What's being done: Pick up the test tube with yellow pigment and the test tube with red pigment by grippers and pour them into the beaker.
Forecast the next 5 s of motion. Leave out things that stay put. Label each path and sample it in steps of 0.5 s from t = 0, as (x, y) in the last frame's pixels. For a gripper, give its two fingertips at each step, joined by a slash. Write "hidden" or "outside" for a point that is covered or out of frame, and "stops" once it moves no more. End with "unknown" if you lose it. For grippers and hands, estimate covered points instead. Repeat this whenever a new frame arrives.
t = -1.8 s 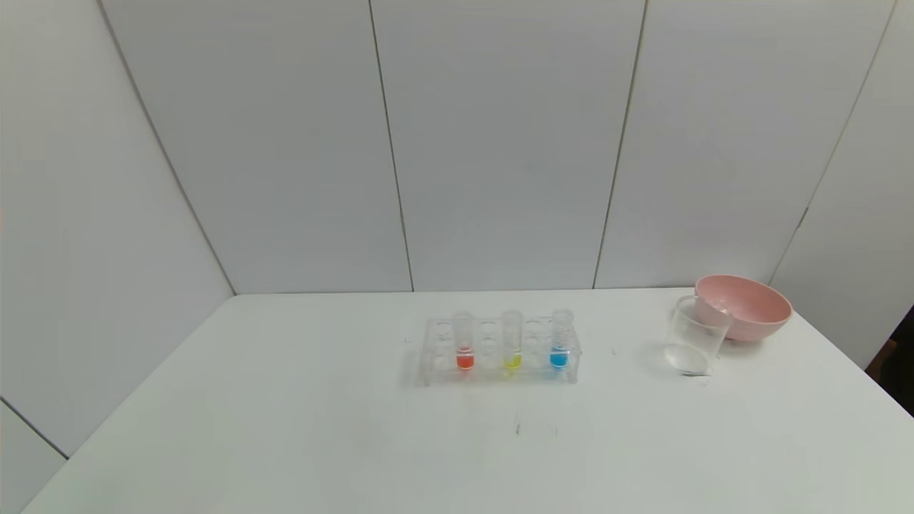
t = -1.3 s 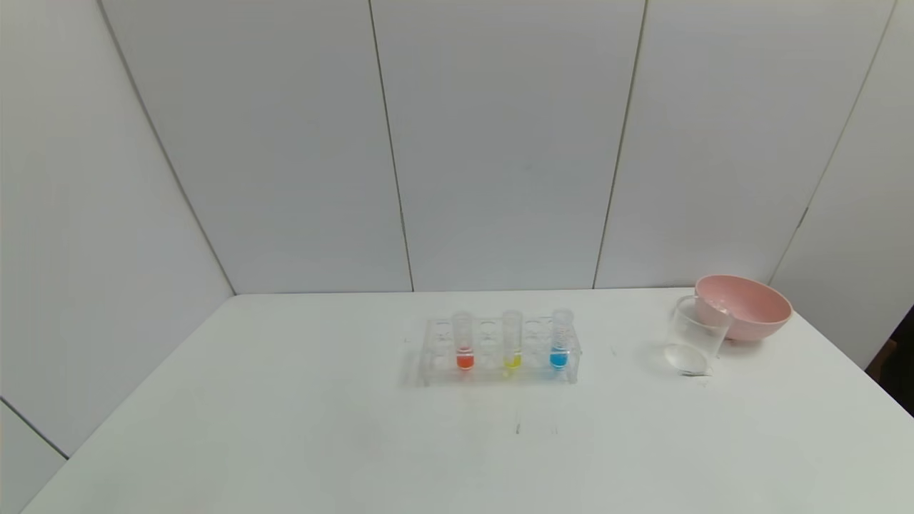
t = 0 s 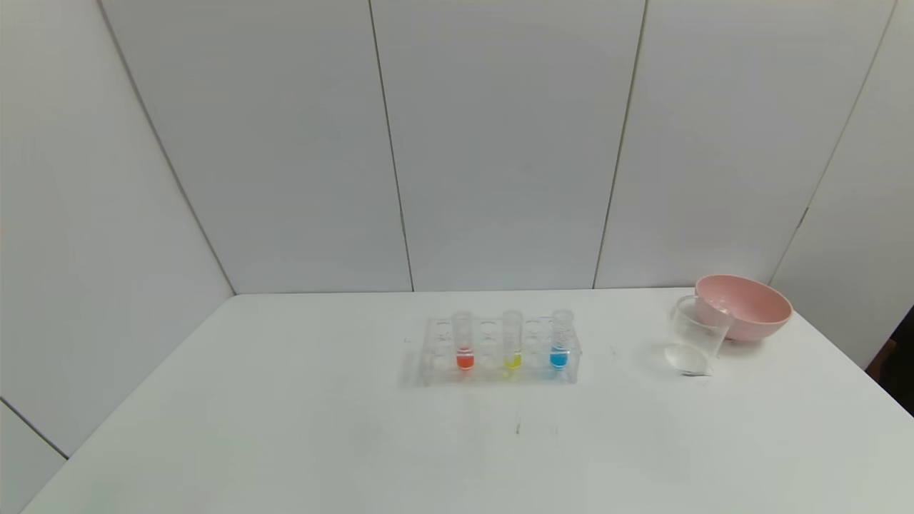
robot's right gripper: outside (816, 431)/(851, 375) (669, 377)/(734, 345) (532, 353)/(613, 333) (440, 358)/(521, 335) (397, 344)/(473, 325) (399, 320)/(467, 309) (398, 313)/(461, 304) (402, 308)/(463, 300) (418, 299)/(459, 294) (433, 299)/(450, 297)

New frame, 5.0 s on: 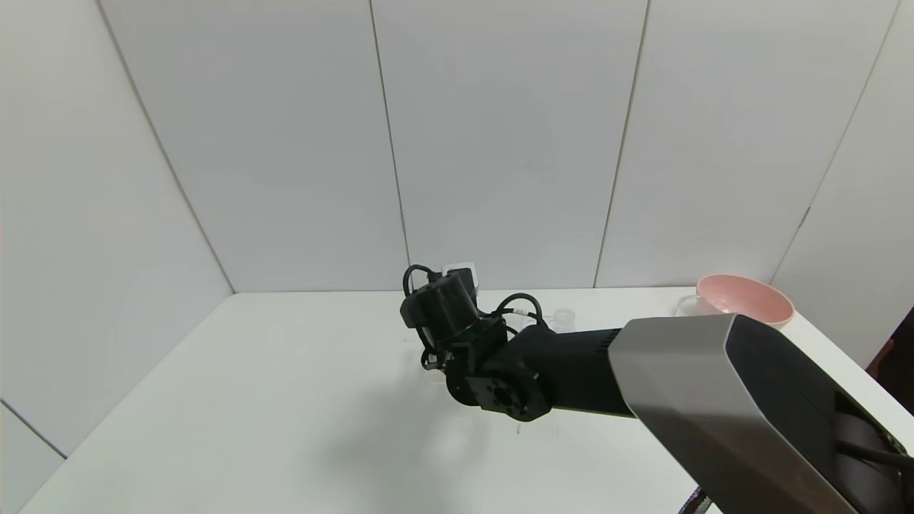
test tube with red pigment: hidden hidden hidden hidden (506, 376) (642, 359) (728, 348) (765, 324) (774, 308) stops
robot's right gripper: (433, 299)/(450, 297) (436, 295)/(453, 293) (433, 278)/(451, 276) (426, 263)/(445, 259) (458, 329)/(476, 319) (595, 318)/(605, 306) (687, 312)/(695, 298) (723, 292)/(731, 279) (735, 275)/(743, 261) (726, 278)/(732, 264) (731, 271)/(737, 257)

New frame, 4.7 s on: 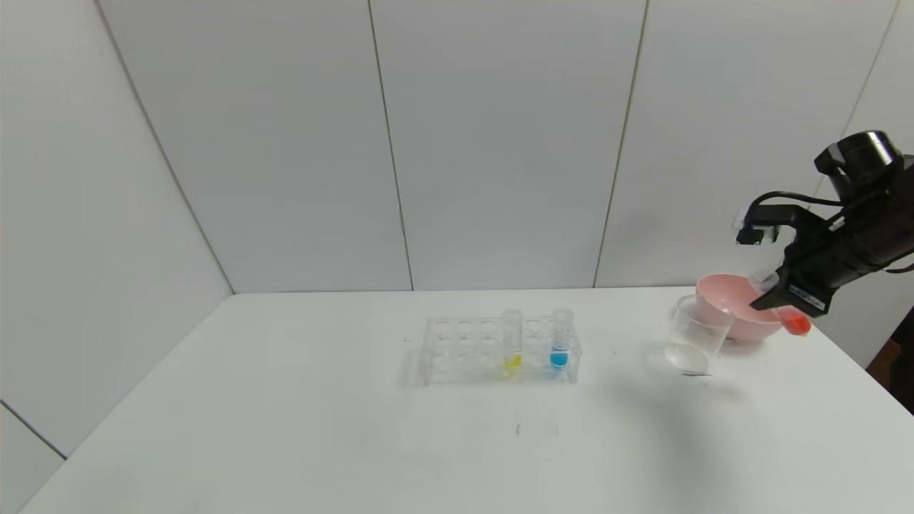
test tube with red pigment: (780, 303) (775, 301) (770, 300) (763, 294) (759, 290) (758, 290) (758, 291) (760, 289) (762, 287) (760, 283) (758, 279)
robot's right gripper: (731, 276)/(737, 262) (721, 273)/(726, 259) (722, 277)/(726, 261) (714, 271)/(716, 256) (715, 272)/(716, 256) (719, 271)/(719, 255) (721, 274)/(719, 258) (727, 272)/(724, 255) (733, 271)/(731, 253) (738, 265)/(734, 247) (732, 263)/(728, 246)

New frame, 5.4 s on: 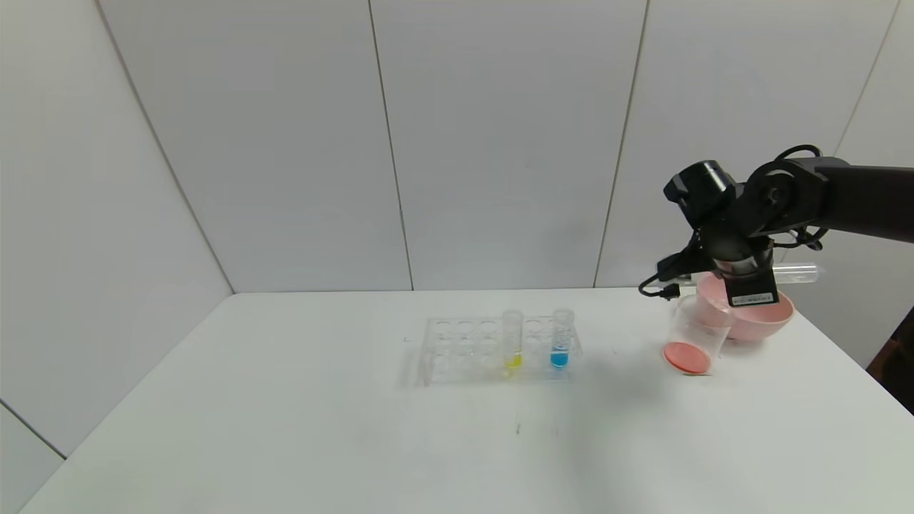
test tube with red pigment: (756, 276) (751, 268) (745, 251) (777, 218) (788, 230) (777, 262) (764, 285) (752, 299) (747, 308) stops
robot's right gripper: (731, 260)/(728, 242) (705, 241)/(707, 224) (699, 219)/(710, 208) (743, 165)/(757, 162) (773, 185)/(788, 184) (753, 220)/(767, 219) (741, 237)/(755, 236) (731, 240)/(758, 238) (729, 229)/(770, 224) (728, 222)/(782, 220) (686, 250)/(760, 249)

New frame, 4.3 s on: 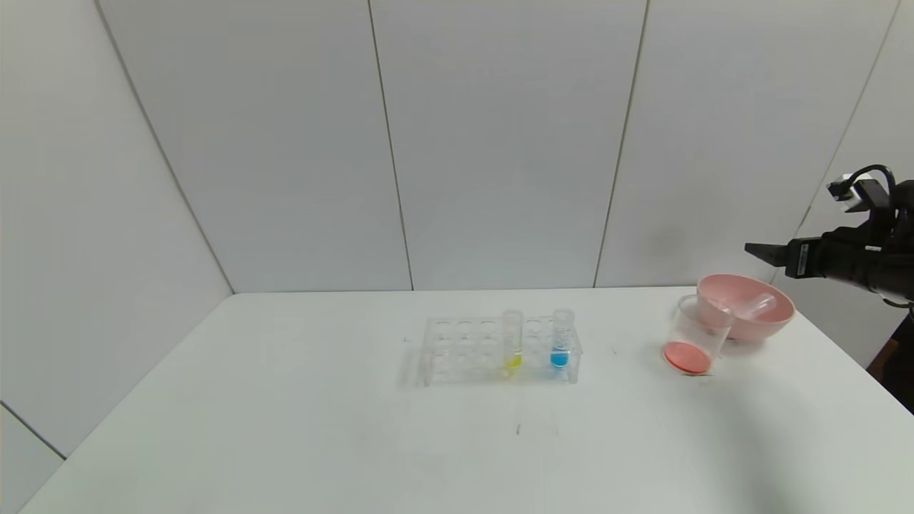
robot's right gripper: (732, 218)/(783, 214) (705, 237)/(772, 237) (632, 291)/(714, 285) (534, 330)/(621, 328) (471, 333)/(549, 328) (455, 317)/(523, 314) (458, 296)/(519, 294) (461, 294)/(521, 292) (473, 293)/(515, 292) (483, 292)/(500, 292) (483, 290)/(500, 289)

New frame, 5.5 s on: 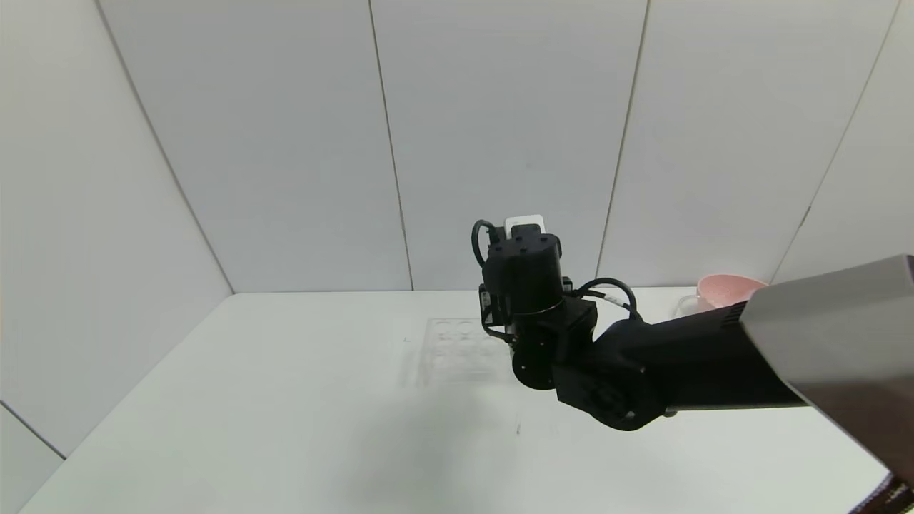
test tube with yellow pigment: hidden hidden (593, 358) (756, 353) (769, 332) (782, 312) (790, 296) (784, 292) (779, 288) (774, 287) (770, 287)
robot's right gripper: (486, 254)/(504, 253) (490, 251)/(510, 248) (539, 304)/(558, 297) (715, 299)/(729, 290) (796, 276)/(807, 266) (774, 262)/(783, 253) (738, 252)/(745, 241) (711, 238)/(718, 228) (721, 251)/(725, 238) (721, 260)/(723, 245) (718, 265)/(719, 249)

